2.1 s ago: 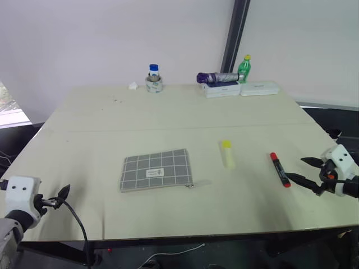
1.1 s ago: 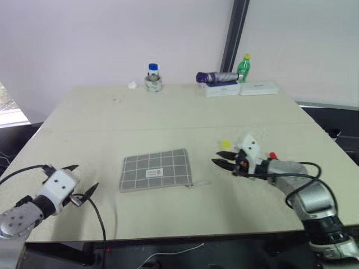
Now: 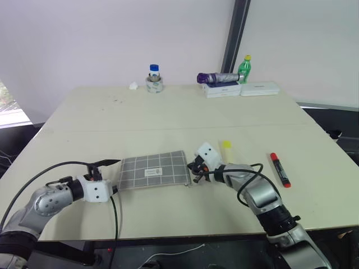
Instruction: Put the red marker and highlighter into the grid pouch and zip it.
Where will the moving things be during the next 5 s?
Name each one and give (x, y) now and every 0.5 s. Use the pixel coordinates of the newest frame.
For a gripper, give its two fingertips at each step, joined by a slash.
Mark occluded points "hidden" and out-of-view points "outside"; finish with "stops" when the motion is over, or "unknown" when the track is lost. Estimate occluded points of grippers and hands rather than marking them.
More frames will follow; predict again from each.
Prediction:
grey grid pouch: (154, 170) (155, 165) (157, 158) (160, 147) (166, 145) (173, 144) (179, 135) (174, 130) (176, 134) stops
yellow highlighter: (228, 154) (228, 154) (228, 154) (228, 154) (228, 154) (228, 154) (228, 154) (228, 154) (228, 154) (217, 143) (207, 137)
left gripper: (121, 160)/(122, 187) (126, 161)/(127, 180) (132, 162)/(133, 172) (138, 161)/(141, 164) (146, 161)/(149, 163) (154, 160)/(156, 161) (160, 156)/(162, 159) (155, 148)/(158, 150) (158, 149)/(161, 152) stops
right gripper: (187, 164)/(187, 166) (193, 155)/(191, 158) (199, 144)/(196, 147) (210, 130)/(203, 137) (201, 135)/(196, 140) (192, 140)/(190, 142) (168, 154)/(164, 158) (206, 137)/(194, 151) (228, 152)/(221, 160) (226, 149)/(220, 154) (220, 144)/(212, 149)

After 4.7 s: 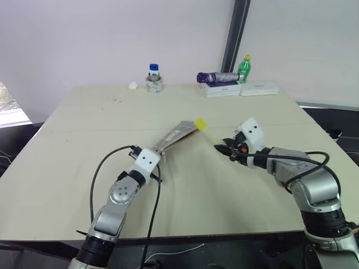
grey grid pouch: (177, 135) (179, 134) (183, 142) (187, 151) (186, 140) (188, 134) (193, 137) (198, 140) (205, 146) (208, 152) (208, 125)
yellow highlighter: (210, 133) (206, 140) (205, 148) (204, 156) hidden hidden hidden hidden hidden hidden hidden
red and black marker: hidden hidden hidden hidden (280, 170) (279, 170) (261, 151) (240, 143) (225, 149) (210, 152) hidden
left gripper: (159, 150)/(162, 153) (162, 150)/(164, 152) (167, 156)/(170, 159) (173, 162)/(175, 166) (170, 153)/(172, 156) (169, 148)/(172, 150) (172, 149)/(174, 152) (175, 152)/(177, 155) (180, 157)/(182, 160) (186, 162)/(188, 165) (187, 140)/(190, 143)
right gripper: (222, 140)/(214, 146) (218, 146)/(211, 152) (216, 149)/(206, 160) (214, 151)/(202, 167) (255, 149)/(242, 164) (282, 163)/(273, 169) (267, 155)/(261, 159) (248, 145)/(244, 150) (234, 149)/(231, 155) (213, 150)/(211, 155) (216, 136)/(207, 154)

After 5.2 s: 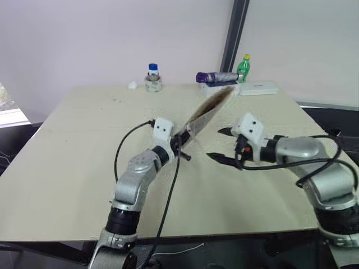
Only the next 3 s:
grey grid pouch: (208, 114) (208, 120) (209, 127) (207, 134) (203, 141) (196, 152) (192, 158)
left gripper: (188, 131)/(191, 133) (190, 134)/(193, 138) (188, 140)/(191, 143) (184, 148)/(186, 150) (174, 153)/(178, 158) (154, 160)/(165, 171) (130, 163)/(146, 176)
right gripper: (217, 131)/(206, 154) (204, 133)/(193, 148) (212, 132)/(207, 138) (237, 123)/(235, 126) (248, 124)/(244, 129) (250, 135)/(241, 148) (254, 138)/(241, 154)

